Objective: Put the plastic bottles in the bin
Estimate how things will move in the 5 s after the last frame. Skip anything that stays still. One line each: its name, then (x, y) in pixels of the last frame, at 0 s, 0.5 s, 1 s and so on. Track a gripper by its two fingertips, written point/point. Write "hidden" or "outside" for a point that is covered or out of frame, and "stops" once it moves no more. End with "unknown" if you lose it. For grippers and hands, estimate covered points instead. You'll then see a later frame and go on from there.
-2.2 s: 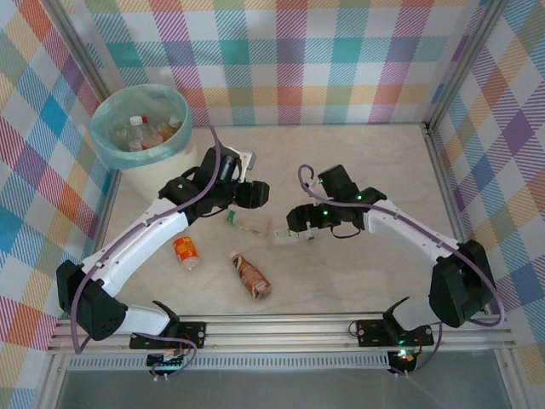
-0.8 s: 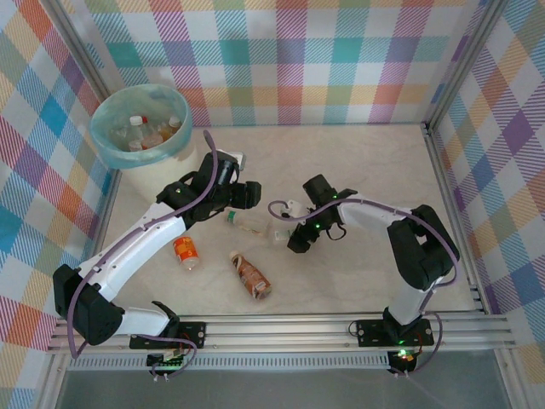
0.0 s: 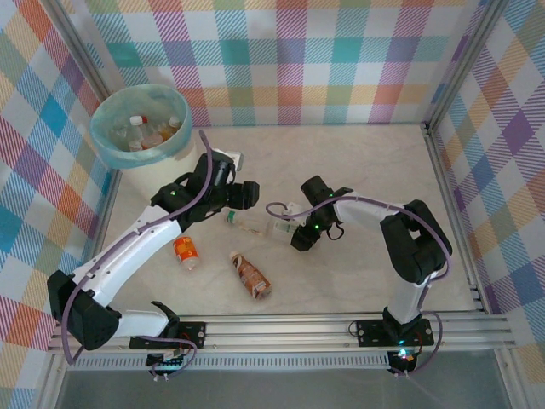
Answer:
small clear bottle with green-white label: (291, 228) (287, 211) (282, 195) (279, 186) (254, 153) (192, 114) (163, 109) (164, 119) (154, 119) (155, 122) (159, 123)
robot's left gripper: (231, 186)/(254, 190) (229, 183)/(253, 187) (242, 174)/(267, 174) (260, 174)/(277, 172) (249, 162)/(263, 158) (143, 80)/(163, 71) (141, 100)/(160, 94) (144, 109)/(162, 102) (136, 111)/(154, 105) (135, 115)/(152, 109) (140, 127)/(162, 120)
robot's right gripper: (295, 245)/(301, 233) (294, 236)/(302, 224) (282, 213)/(289, 202) (275, 203)/(281, 192) (274, 203)/(289, 181) (248, 160)/(266, 145) (225, 163)/(245, 155) (227, 168)/(247, 162) (227, 169)/(247, 162) (226, 171)/(247, 164) (226, 172)/(247, 167)

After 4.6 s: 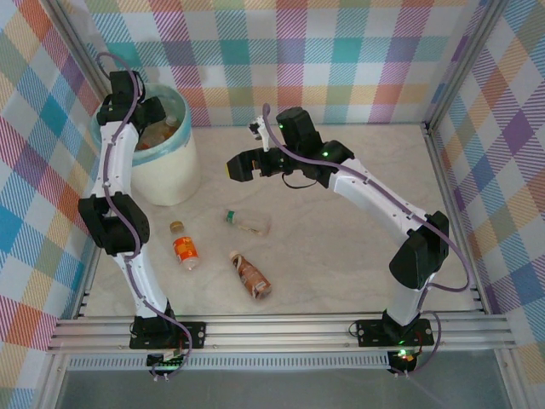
clear bottle with green cap and cream label: (250, 222) (250, 222) (250, 222) (250, 222) (250, 222) (250, 222) (250, 222) (247, 219) (248, 214) (254, 194) (250, 193)
robot's left gripper: (137, 117)/(154, 111) (138, 126)/(163, 118) (116, 87)/(137, 79) (151, 123)/(159, 119) (137, 103)/(151, 96) (168, 144)/(189, 139) (196, 201)/(214, 200) (192, 204)/(211, 201) (194, 187)/(213, 183) (213, 178)/(231, 171) (234, 172)/(245, 166)
robot's right gripper: (226, 171)/(247, 165) (226, 173)/(247, 167) (225, 174)/(246, 168) (225, 177)/(247, 173) (234, 192)/(255, 182) (249, 219)/(265, 198) (249, 230)/(261, 211) (251, 234)/(258, 221) (255, 225)/(262, 214) (259, 206)/(266, 196) (258, 207)/(264, 197)

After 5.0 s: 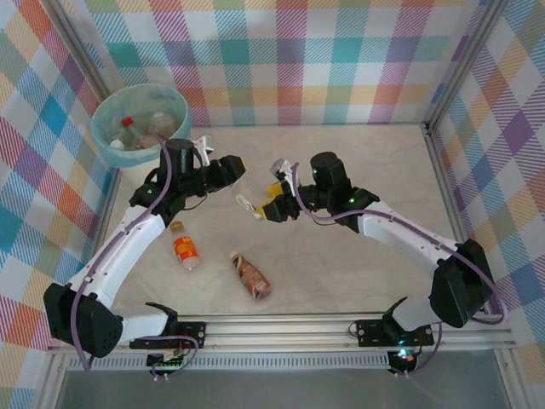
clear bottle with green cap and cream label: (250, 193) (243, 176) (171, 116) (140, 118) (138, 124) (140, 123) (145, 121) (151, 119) (144, 118) stops
robot's left gripper: (234, 172)/(245, 166) (224, 149)/(234, 144) (137, 72)/(152, 67) (108, 92)/(122, 87) (119, 98)/(135, 95) (118, 90)/(132, 89) (126, 86)/(147, 90) (126, 84)/(154, 87) (125, 90)/(148, 89) (131, 114)/(150, 111) (120, 105)/(144, 98)
robot's right gripper: (258, 207)/(264, 197) (255, 199)/(266, 182) (233, 184)/(243, 168) (230, 189)/(241, 174) (228, 196)/(239, 182) (229, 197)/(240, 183) (229, 197)/(241, 183) (230, 198)/(241, 184) (230, 198)/(242, 185) (233, 200)/(246, 187) (234, 224)/(255, 209)

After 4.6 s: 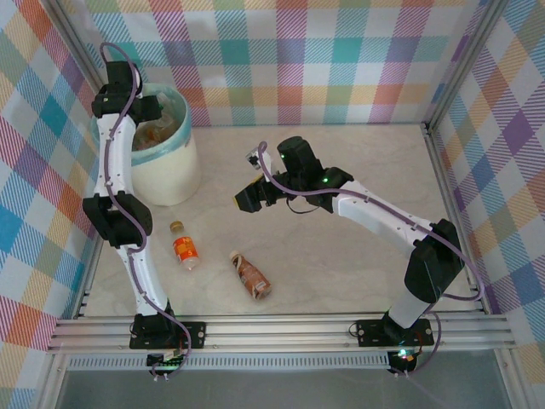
brown-labelled bottle: (252, 276) (252, 276) (252, 276) (252, 276) (249, 268) (246, 260) (243, 205) (234, 197) (202, 147) (157, 122) (149, 122)
robot's left gripper: (131, 113)/(150, 110) (120, 107)/(144, 100) (169, 172)/(192, 169) (174, 187)/(197, 185) (175, 188)/(198, 186) (187, 181)/(210, 177) (215, 180)/(231, 172) (224, 174)/(231, 170) (191, 126)/(199, 122) (128, 86)/(141, 83) (134, 92)/(146, 94)
robot's right gripper: (234, 201)/(248, 189) (235, 237)/(256, 220) (240, 271)/(259, 252) (247, 288)/(265, 269) (252, 290)/(266, 276) (248, 275)/(260, 262) (241, 224)/(254, 213) (231, 214)/(244, 203) (218, 195)/(242, 177) (206, 189)/(231, 175) (208, 192)/(233, 178)

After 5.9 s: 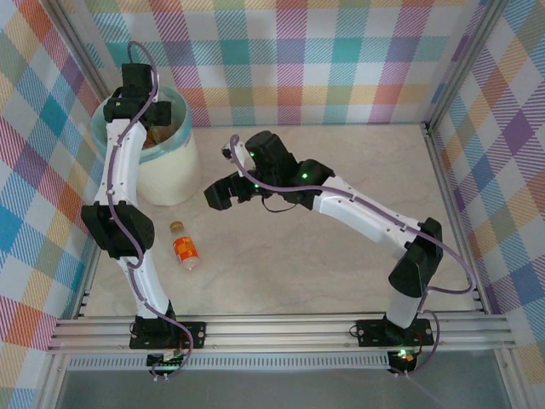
orange-labelled bottle: (185, 247) (185, 247) (185, 247) (186, 247) (189, 247) (200, 247) (229, 226) (246, 191) (245, 187) (222, 167) (193, 141)
robot's left gripper: (138, 111)/(160, 113) (122, 107)/(149, 102) (139, 194)/(162, 183) (126, 217)/(149, 203) (122, 218)/(146, 203) (116, 205)/(141, 189) (135, 174)/(158, 161) (205, 163)/(221, 157) (221, 162)/(234, 157) (225, 161)/(232, 158) (193, 145)/(202, 141)
robot's right gripper: (207, 197)/(231, 182) (195, 228)/(219, 212) (183, 249)/(206, 231) (173, 257)/(194, 240) (183, 259)/(198, 248) (202, 262)/(214, 251) (228, 244)/(240, 235) (244, 203)/(257, 194) (239, 204)/(250, 194) (238, 206)/(250, 194) (237, 204)/(258, 186)

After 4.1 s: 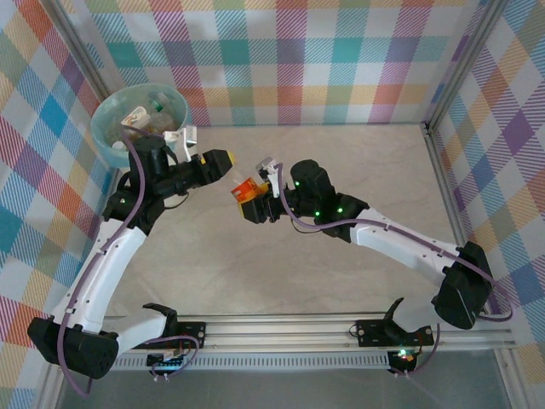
orange-labelled bottle: (244, 187) (216, 162) (187, 136) (164, 116) hidden hidden (141, 130) stops
robot's left gripper: (223, 162)/(234, 157) (224, 161)/(231, 157) (181, 133)/(192, 129) (108, 89)/(122, 82) (85, 85)/(100, 82) (107, 105)/(121, 103) (123, 104)/(136, 104) (139, 112)/(164, 110) (142, 129)/(168, 125) (174, 211)/(198, 211) (175, 215)/(199, 215)
robot's right gripper: (239, 205)/(249, 195) (236, 209)/(252, 192) (238, 203)/(259, 185) (232, 197)/(254, 179) (229, 199)/(250, 181) (229, 200)/(251, 182) (229, 200)/(251, 182) (229, 200)/(251, 183) (242, 186)/(266, 172) (339, 177)/(371, 175) (345, 197)/(375, 191)

